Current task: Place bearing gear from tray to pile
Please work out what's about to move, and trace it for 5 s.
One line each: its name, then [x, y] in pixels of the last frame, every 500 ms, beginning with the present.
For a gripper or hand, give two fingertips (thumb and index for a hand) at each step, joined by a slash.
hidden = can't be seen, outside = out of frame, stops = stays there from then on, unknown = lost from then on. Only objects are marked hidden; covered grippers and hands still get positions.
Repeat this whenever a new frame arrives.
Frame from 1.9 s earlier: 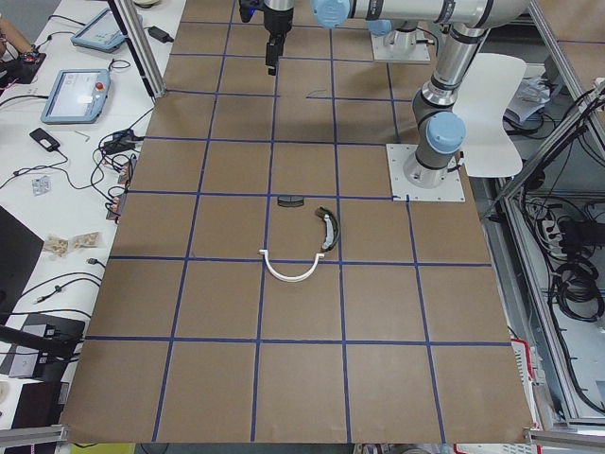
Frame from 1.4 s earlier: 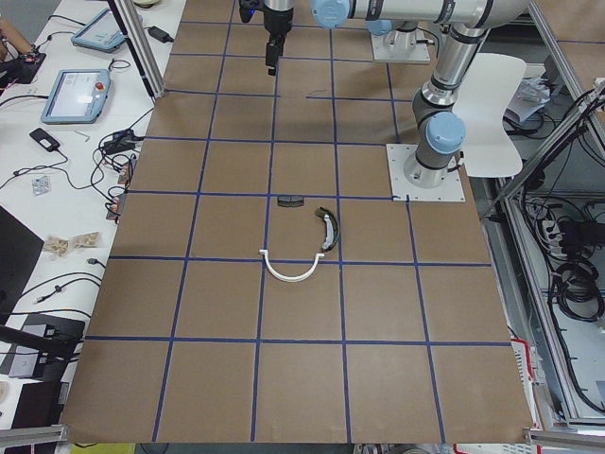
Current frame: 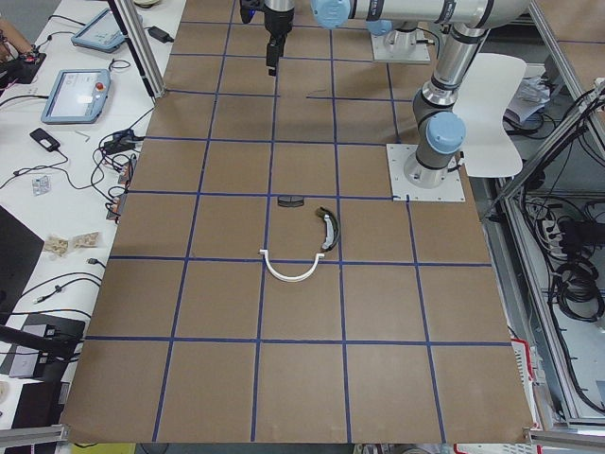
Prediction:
small black bearing gear: hidden hidden hidden hidden hidden hidden hidden [285, 80] [289, 86] [295, 96] [299, 101]
robot's right gripper: outside outside outside outside outside [267, 7]/[264, 5] [271, 42]/[268, 39] [285, 70]/[283, 67] [293, 94]/[292, 90] [301, 101]/[300, 97] [293, 91]/[290, 78]

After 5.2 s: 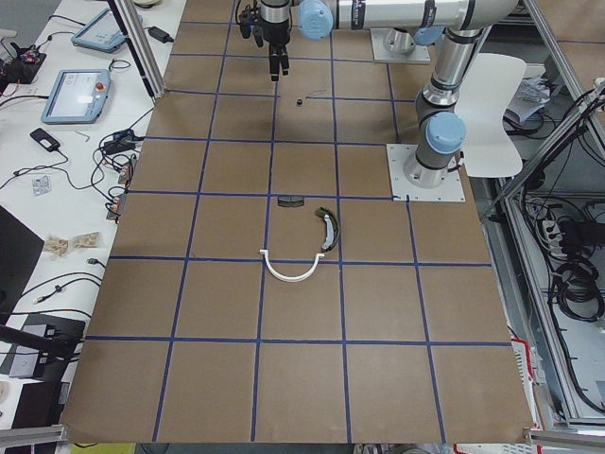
small black bearing gear: [299, 101] [299, 101] hidden hidden hidden hidden hidden hidden hidden [290, 219] [290, 219]
robot's left gripper: [275, 81]/[276, 62] [288, 92]/[289, 76] [298, 106]/[299, 90] [301, 111]/[302, 97] [301, 107]/[301, 102] [291, 101]/[291, 96] [271, 127]/[270, 121] [277, 180]/[277, 173] [287, 214]/[288, 207] [285, 221]/[288, 202] [284, 191]/[286, 168]
robot's right gripper: [287, 74]/[284, 61] [284, 18]/[280, 7] outside outside outside outside outside outside outside stops

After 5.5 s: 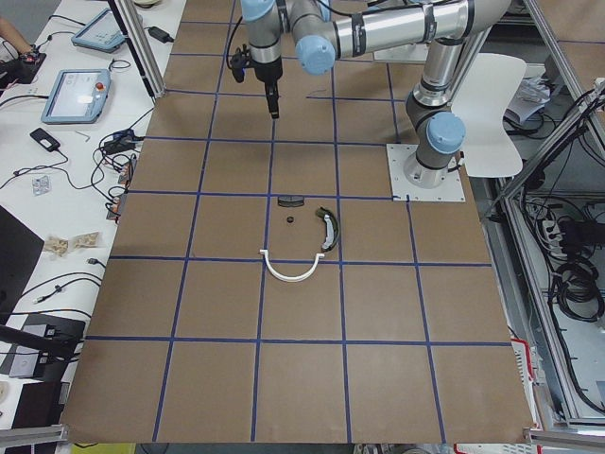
robot's left gripper: [276, 119]/[274, 99] [275, 74]/[275, 56] [275, 71]/[275, 53] [274, 70]/[275, 52] [275, 70]/[275, 52] [275, 71]/[276, 52] [276, 71]/[276, 52] [276, 73]/[277, 55] [285, 78]/[286, 62] [294, 98]/[295, 83] [298, 103]/[298, 88]
robot's right gripper: outside outside outside [281, 39]/[280, 36] [293, 73]/[293, 70] [297, 96]/[298, 93] [297, 98]/[298, 92] [287, 76]/[289, 64] [290, 19]/[293, 8] outside outside

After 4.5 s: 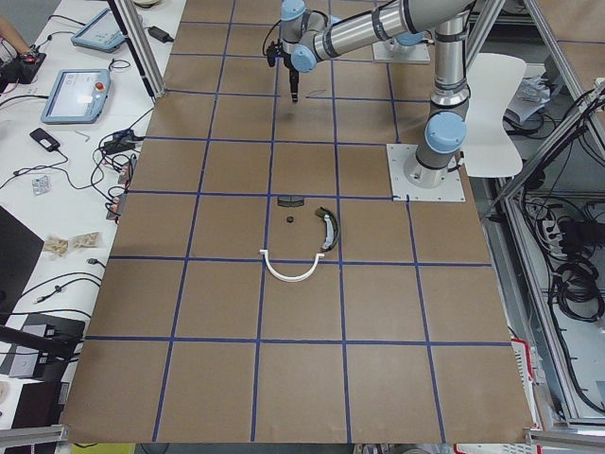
small black bearing gear: [295, 99] [295, 99] [295, 98] [294, 96] [290, 89] [287, 107] [286, 146] [285, 185] [288, 205] [291, 222] [292, 229]
human hand: [24, 53]/[29, 54] [22, 54]/[28, 55] [24, 53]/[30, 54] [26, 52]/[32, 53] [26, 50]/[33, 51] outside outside outside outside [5, 19]/[10, 13] [18, 40]/[24, 39]
robot's left gripper: [295, 98]/[295, 83] [298, 103]/[298, 88] [297, 103]/[297, 91] [298, 101]/[298, 97] [292, 93]/[292, 89] [286, 86]/[286, 82] [279, 123]/[278, 119] [286, 182]/[286, 177] [288, 223]/[288, 218] [296, 227]/[296, 222] [294, 233]/[295, 227]

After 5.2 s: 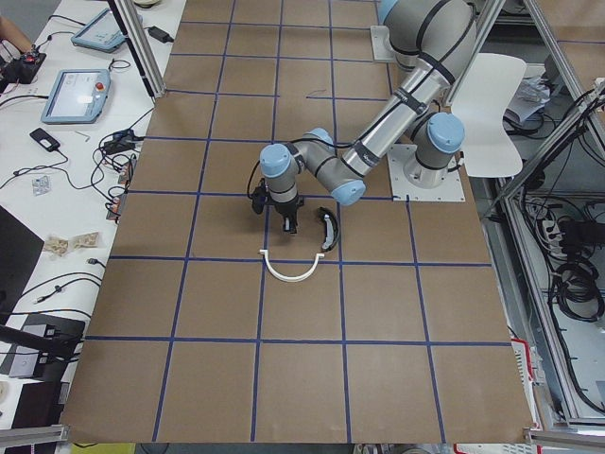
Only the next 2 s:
robot's left gripper: [294, 233]/[294, 227] [290, 231]/[292, 219] [279, 199]/[282, 175] [281, 123]/[280, 101] [282, 81]/[283, 62]

